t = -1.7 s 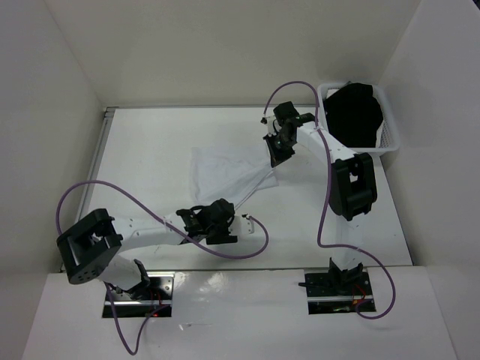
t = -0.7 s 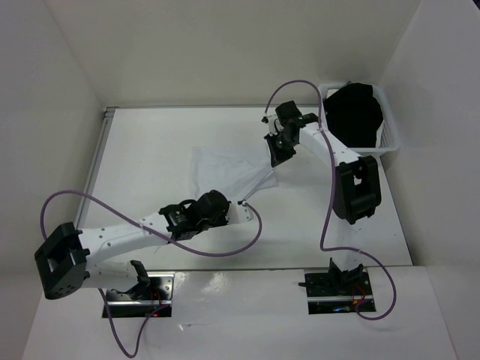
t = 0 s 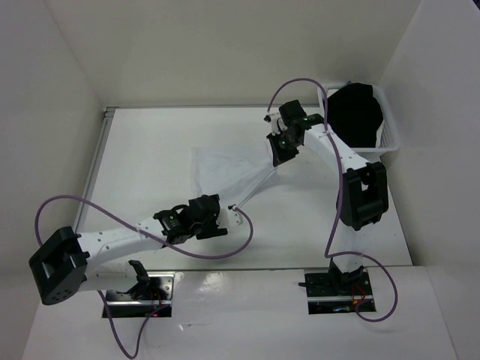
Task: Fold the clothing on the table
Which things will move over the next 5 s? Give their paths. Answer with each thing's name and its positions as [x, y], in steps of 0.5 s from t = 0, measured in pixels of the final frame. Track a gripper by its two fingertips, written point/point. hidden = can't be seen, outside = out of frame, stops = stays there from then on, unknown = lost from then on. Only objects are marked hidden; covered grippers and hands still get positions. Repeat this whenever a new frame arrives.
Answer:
robot's left gripper: [205, 203]/[210, 224] [214, 208]/[217, 229] [219, 206]/[221, 226] [222, 216]/[222, 220] [217, 197]/[218, 200] [202, 192]/[209, 210] [210, 204]/[213, 226] [220, 204]/[222, 224] [223, 216]/[224, 219] [219, 206]/[219, 206] [210, 198]/[210, 198]

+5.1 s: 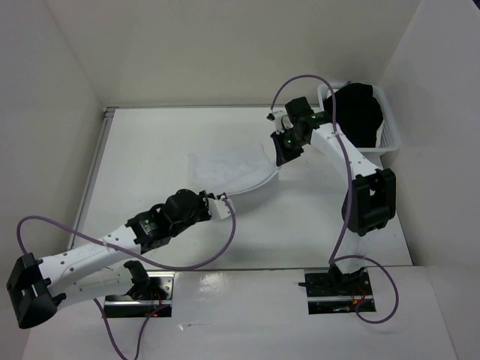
robot's left gripper: [207, 197]/[208, 198] [199, 194]/[199, 195] [192, 172]/[193, 173] [193, 161]/[193, 162] [195, 153]/[196, 154] [183, 146]/[193, 157] [157, 136]/[178, 150] [163, 140]/[183, 152] [179, 150]/[194, 158] [182, 156]/[195, 162] [190, 156]/[198, 161]
robot's right gripper: [278, 164]/[278, 164] [272, 157]/[272, 157] [264, 155]/[264, 155] [265, 152]/[265, 152] [271, 153]/[271, 153] [268, 129]/[278, 127] [269, 143]/[283, 141] [270, 163]/[287, 157] [272, 167]/[289, 161] stops

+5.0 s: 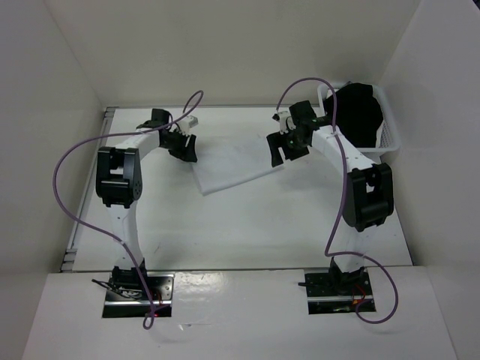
white cloth: [235, 165] [235, 165] [234, 166] [234, 166] [235, 167] [236, 167] [236, 168] [237, 171] [230, 174] [226, 175] [222, 177]
robot's left gripper: [189, 156]/[197, 160] [196, 160]/[197, 160] [193, 165]/[194, 165] [194, 165]/[195, 165] [194, 165]/[195, 166] [195, 166]/[196, 166] stops
robot's right gripper: [273, 165]/[289, 159] [273, 167]/[290, 162] [274, 177]/[288, 178] [270, 169]/[284, 169] [268, 154]/[282, 153] [260, 155]/[270, 153] [263, 157]/[263, 157] [264, 154]/[264, 154] [246, 161]/[246, 161] [236, 164]/[236, 164] [224, 165]/[224, 165]

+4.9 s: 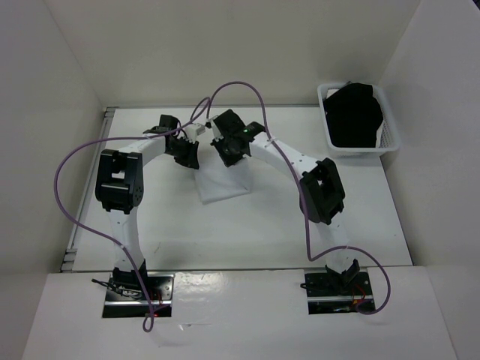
white cloth: [223, 176] [219, 179] [219, 181] [220, 183] [220, 185] [222, 187] [223, 187] [224, 188] [225, 189] [228, 185] [230, 181]
robot's left gripper: [198, 167]/[199, 167] [199, 168]/[200, 169] [200, 169]/[201, 169] [200, 169]/[201, 170] [201, 170]/[202, 170] [201, 170]/[203, 171] [203, 172]/[205, 173] [203, 172]/[205, 173] [205, 173]/[207, 174] stops
robot's right gripper: [226, 164]/[226, 164] [216, 166]/[216, 166] [204, 175]/[204, 175] [203, 180]/[203, 180] [198, 189]/[208, 179] [207, 188]/[218, 177] [220, 201]/[229, 188] [219, 209]/[226, 196] [220, 220]/[226, 208] [224, 211]/[224, 211] [253, 161]/[253, 161]

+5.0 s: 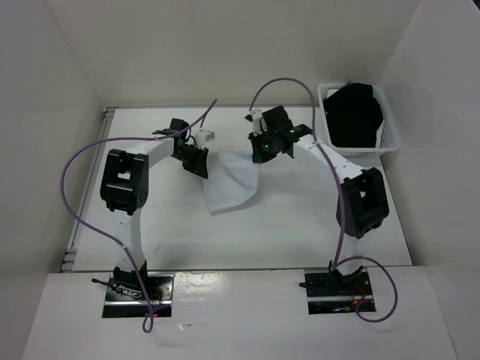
white cloth: [230, 181] [236, 179] [248, 179] [251, 180] [255, 181] [258, 183] [261, 183] [259, 181] [249, 172] stops
robot's left gripper: [206, 176]/[208, 177] [206, 177]/[208, 178] [194, 172]/[197, 173] [195, 174]/[198, 175] [219, 175]/[222, 177] [225, 181]/[227, 183] [235, 175]/[237, 178] [237, 176]/[239, 178] [215, 168]/[218, 169] [207, 174]/[212, 176] [195, 171]/[206, 177]
robot's right gripper: [253, 161]/[253, 161] [268, 164]/[268, 164] [288, 169]/[288, 169] [290, 174]/[290, 174] [295, 179]/[295, 179] [298, 180]/[298, 180] [298, 180]/[298, 180] [298, 180]/[298, 180] [291, 170]/[291, 170] [286, 166]/[286, 166] [289, 169]/[289, 169]

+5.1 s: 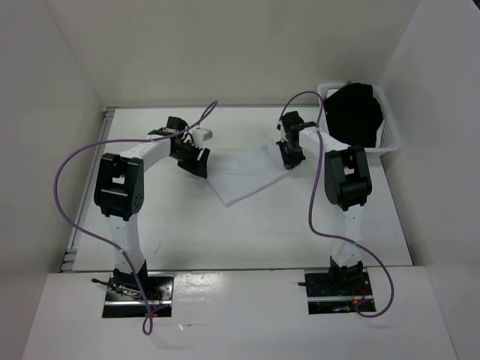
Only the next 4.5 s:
white cloth: [247, 173] [247, 173] [247, 174] [241, 176] [236, 181] [237, 181] [245, 180] [247, 181] [243, 182] [240, 183]
robot's left gripper: [197, 171]/[207, 177] [210, 170]/[217, 175] [214, 173]/[214, 173] [214, 173]/[214, 173] [213, 173]/[214, 173] [213, 173]/[214, 174] [215, 176]/[216, 177] stops
robot's right gripper: [289, 169]/[289, 169] [289, 171]/[289, 171] [290, 172]/[290, 172] [281, 160]/[281, 160] [240, 180]/[240, 180] [238, 179]/[238, 179] [294, 170]/[294, 170] [287, 167]/[287, 167] [234, 180]/[234, 180] [234, 194]/[234, 194]

